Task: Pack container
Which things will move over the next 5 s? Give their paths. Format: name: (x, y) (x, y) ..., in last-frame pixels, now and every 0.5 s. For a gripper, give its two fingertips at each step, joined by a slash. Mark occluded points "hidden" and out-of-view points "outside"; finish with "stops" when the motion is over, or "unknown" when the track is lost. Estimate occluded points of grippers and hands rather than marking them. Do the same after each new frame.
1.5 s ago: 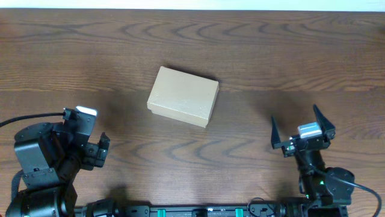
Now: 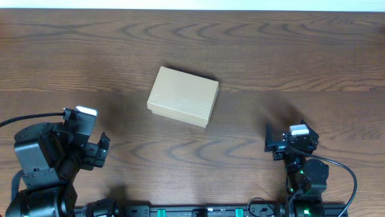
robot's left gripper: (64, 124)/(102, 134) (64, 124)/(102, 134) (64, 124)/(102, 134) (64, 124)/(102, 134) (64, 124)/(102, 134) (68, 86)/(109, 101) (48, 78)/(98, 82) (61, 114)/(99, 108) (76, 124)/(109, 118) (82, 128)/(114, 122) (84, 127)/(115, 122)
robot's right gripper: (268, 125)/(300, 121) (269, 125)/(301, 121) (273, 122)/(307, 119) stops

